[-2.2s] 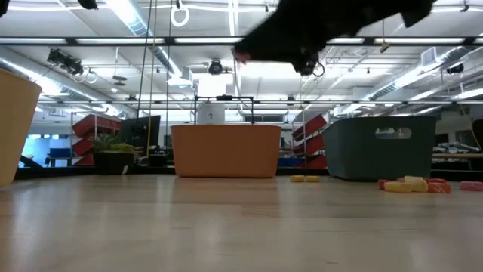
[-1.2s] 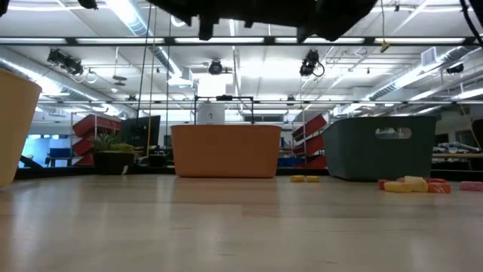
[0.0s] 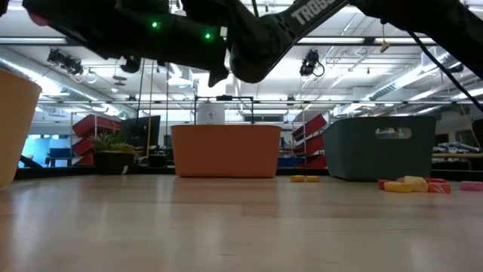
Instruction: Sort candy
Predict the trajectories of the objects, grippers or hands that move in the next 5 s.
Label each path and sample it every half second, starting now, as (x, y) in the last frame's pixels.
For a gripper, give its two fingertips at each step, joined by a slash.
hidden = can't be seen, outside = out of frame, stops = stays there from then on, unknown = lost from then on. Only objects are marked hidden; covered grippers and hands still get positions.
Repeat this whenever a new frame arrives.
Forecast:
red wrapped candy: (38, 18) (37, 26) (35, 34) (33, 42) (37, 53) (41, 63) (29, 62) (17, 61) (8, 61) hidden hidden
robot's right gripper: (29, 3)/(38, 11) (24, 10)/(33, 18) (26, 24)/(35, 31) (23, 30)/(33, 36) (17, 36)/(27, 43) (32, 51)/(41, 57) (6, 2)/(17, 11) outside/(11, 34) outside/(8, 54) outside/(13, 59) outside/(18, 35)

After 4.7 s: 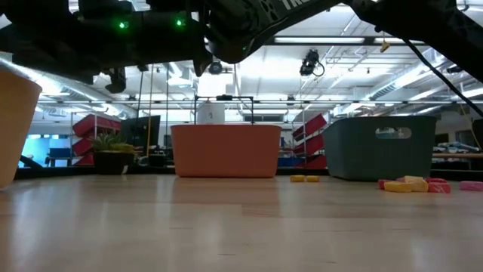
robot's right gripper: outside/(14, 54) (5, 15)/(27, 28) (121, 25)/(123, 37) (214, 73)/(210, 81) (273, 121)/(269, 124) (303, 156)/(301, 155) (293, 160)/(290, 157) (293, 170)/(291, 165) (294, 174)/(291, 169) (297, 184)/(293, 177) (300, 185)/(297, 182)

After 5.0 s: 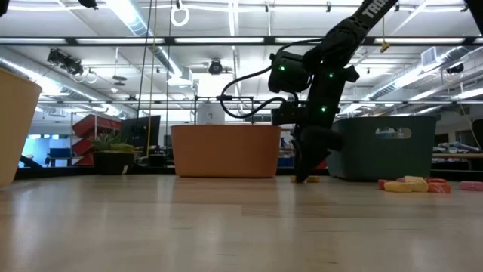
yellow wrapped candy: (297, 179) (297, 179) (296, 179) (283, 168) (230, 125) (192, 55) (173, 10) hidden hidden hidden hidden
robot's right gripper: (300, 185)/(297, 182) (298, 185)/(296, 183) (297, 184)/(295, 183) (286, 173)/(285, 172) (232, 132)/(232, 133) (173, 22)/(173, 26) outside outside outside outside outside

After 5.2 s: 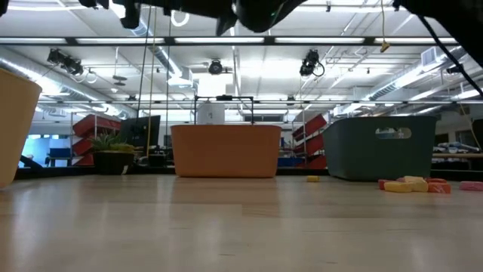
yellow wrapped candy: hidden hidden (11, 6) (14, 16) (20, 37) (19, 46) hidden hidden hidden hidden hidden
robot's right gripper: outside outside outside (4, 8)/(12, 16) (12, 42)/(20, 49) (12, 40)/(25, 50) (11, 41)/(25, 50) (30, 32)/(41, 39) (146, 61)/(148, 66) (231, 113)/(232, 114) (298, 141)/(299, 140)

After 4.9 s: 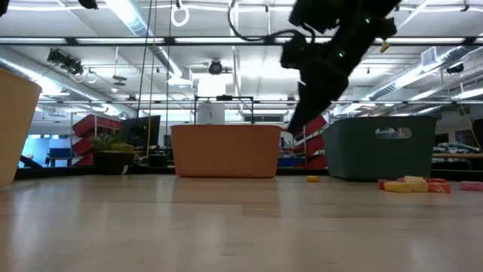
robot's right gripper: (288, 133)/(289, 133) (305, 155)/(306, 153) (311, 169)/(310, 163) (321, 170)/(319, 165) (323, 146)/(322, 143) (282, 109)/(280, 106) (315, 157)/(303, 152) (320, 174)/(306, 169) (318, 175)/(303, 171) (320, 181)/(305, 177) (317, 181)/(306, 179)

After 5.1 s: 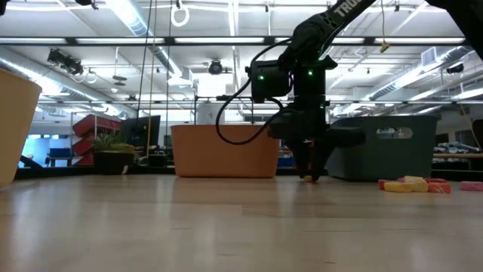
yellow wrapped candy: (310, 178) (303, 178) (301, 179) (302, 179) (298, 176) (246, 128) (179, 45) hidden hidden hidden hidden
robot's right gripper: (315, 181)/(305, 179) (307, 181)/(298, 178) (307, 183)/(296, 178) (305, 183)/(299, 181) (303, 181)/(300, 180) (245, 126)/(244, 125) (170, 33)/(172, 35) outside outside outside outside

